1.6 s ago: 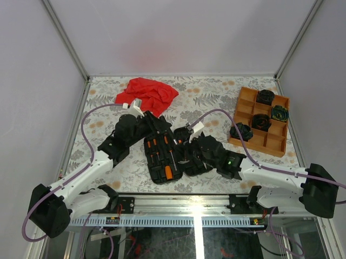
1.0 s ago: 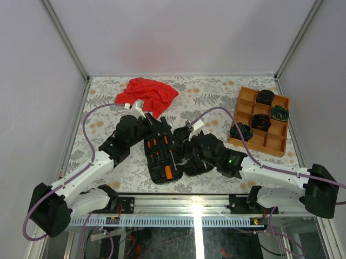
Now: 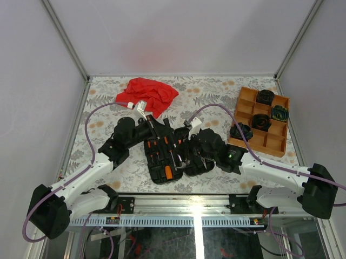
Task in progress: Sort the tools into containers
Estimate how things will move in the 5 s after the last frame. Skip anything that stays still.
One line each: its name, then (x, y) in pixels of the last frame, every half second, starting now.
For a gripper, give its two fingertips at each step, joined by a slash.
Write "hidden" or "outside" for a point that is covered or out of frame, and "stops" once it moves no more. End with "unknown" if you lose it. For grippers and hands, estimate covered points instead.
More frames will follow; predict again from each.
black-handled claw hammer: (174, 144) (181, 146) (189, 147) (190, 147) (189, 147) (190, 147) (192, 145) (191, 149) (191, 151) stops
robot's left gripper: (172, 129)/(173, 128) (165, 130)/(171, 128) (148, 138)/(154, 135) (144, 149)/(148, 147) (144, 152)/(147, 150) (147, 149)/(147, 149) (146, 152)/(146, 151) stops
robot's right gripper: (175, 149)/(176, 149) (183, 149)/(185, 148) (191, 151)/(192, 151) (191, 152)/(192, 152) (190, 152)/(192, 152) (190, 151)/(191, 151) (193, 149)/(194, 149) (191, 152)/(192, 152) (191, 156)/(192, 155) (192, 156)/(193, 156) (191, 156)/(196, 154)

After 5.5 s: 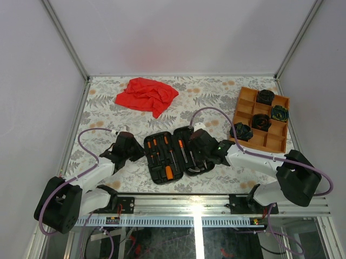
robot's right gripper: (193, 155)/(196, 154) (189, 150)/(191, 149) (191, 154)/(192, 154) (191, 152)/(191, 152) (191, 152)/(191, 152) (191, 154)/(191, 154) (187, 145)/(191, 143) (210, 134)/(219, 133) (209, 139)/(217, 139) (210, 140)/(218, 141) (208, 144)/(213, 144)

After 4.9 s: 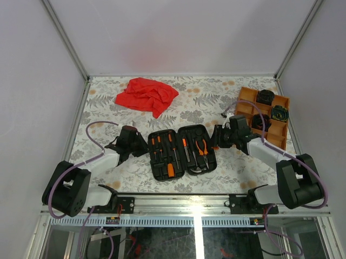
black-handled claw hammer: (192, 152) (192, 152) (192, 152) (192, 152) (191, 152) (188, 152) (187, 152) (185, 153) hidden hidden hidden
robot's left gripper: (150, 150)/(152, 149) (151, 150)/(152, 149) (150, 151)/(151, 150) (150, 148)/(151, 147) (149, 144)/(150, 143) (148, 137)/(150, 137) (160, 127)/(163, 126) (180, 129)/(183, 129) (186, 137)/(189, 136) (185, 131)/(189, 131) (181, 136)/(185, 136)
robot's right gripper: (208, 143)/(214, 144) (210, 144)/(211, 144) (213, 139)/(218, 139) (216, 147)/(216, 147) (211, 149)/(211, 149) (208, 152)/(208, 152) (206, 154)/(206, 154) (203, 153)/(203, 153) (203, 145)/(203, 146) (206, 141)/(209, 141) (200, 153)/(200, 153)

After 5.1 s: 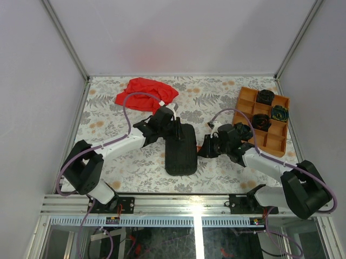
robot's left gripper: (180, 137)/(184, 137) (181, 143)/(183, 143) (183, 143)/(183, 143) (183, 143)/(184, 143) (183, 143)/(184, 143) (184, 143)/(185, 143) (185, 143)/(185, 143) (185, 143)/(185, 143) (185, 143)/(186, 143) (187, 142)/(188, 142) (189, 142)/(190, 142)
robot's right gripper: (198, 153)/(199, 153) (206, 148)/(212, 148) (203, 149)/(208, 149) (200, 149)/(203, 149) (201, 145)/(202, 146) (198, 145)/(200, 146) (198, 145)/(200, 146) (197, 144)/(200, 146) (200, 148)/(201, 148) (205, 146)/(206, 146) (206, 146)/(207, 146)

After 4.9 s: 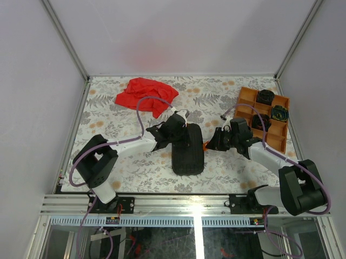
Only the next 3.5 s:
robot's right gripper: (206, 146)/(208, 146) (204, 146)/(206, 146) (198, 139)/(200, 139) (212, 142)/(213, 142) (211, 146)/(211, 146) (208, 148)/(208, 148) (205, 150)/(205, 150) (214, 138)/(218, 139)

